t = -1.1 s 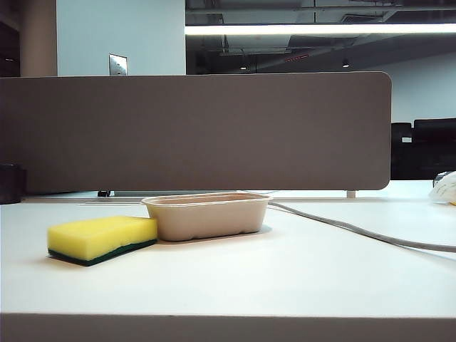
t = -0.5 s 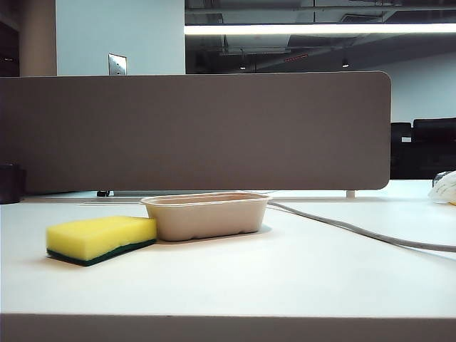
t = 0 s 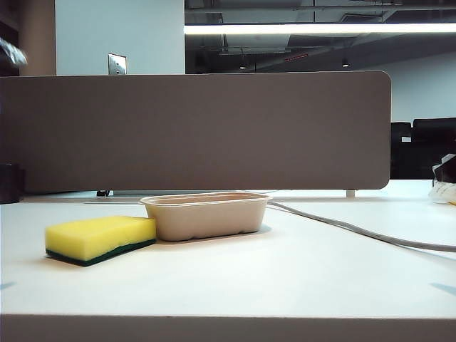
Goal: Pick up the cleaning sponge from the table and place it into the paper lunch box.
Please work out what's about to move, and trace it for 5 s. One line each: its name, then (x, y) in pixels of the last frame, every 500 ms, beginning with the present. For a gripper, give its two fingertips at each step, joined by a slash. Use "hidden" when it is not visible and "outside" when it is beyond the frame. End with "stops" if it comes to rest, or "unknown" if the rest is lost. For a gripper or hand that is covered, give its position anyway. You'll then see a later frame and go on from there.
yellow and green cleaning sponge: (102, 240) (104, 240) (109, 241) (113, 221) (101, 165) (158, 136) (197, 156) (194, 194) hidden hidden hidden
robot's left gripper: outside/(17, 59) (86, 183)/(127, 165) (92, 244)/(135, 238) (107, 246)/(109, 246) (95, 162)/(97, 161) (153, 149)/(154, 149) (197, 158)/(198, 157) (179, 167)/(211, 161) (181, 127)/(182, 127) (174, 21)/(176, 20) (172, 1)/outside
robot's right gripper: (430, 162)/(430, 162) (430, 167)/(430, 167) (431, 170)/(431, 170) (431, 170)/(431, 170) (431, 169)/(431, 169) (451, 151)/(451, 151) outside outside outside outside outside

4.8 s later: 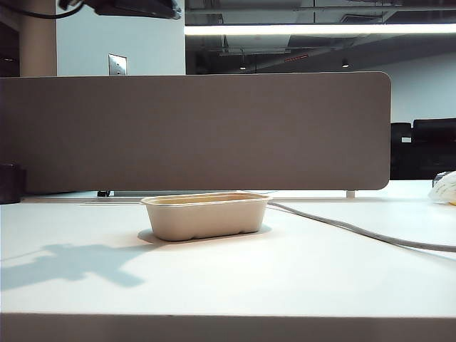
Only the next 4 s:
robot's left gripper: (176, 10)/(177, 9) (170, 8)/(172, 7) (160, 11)/(162, 11) outside outside outside stops

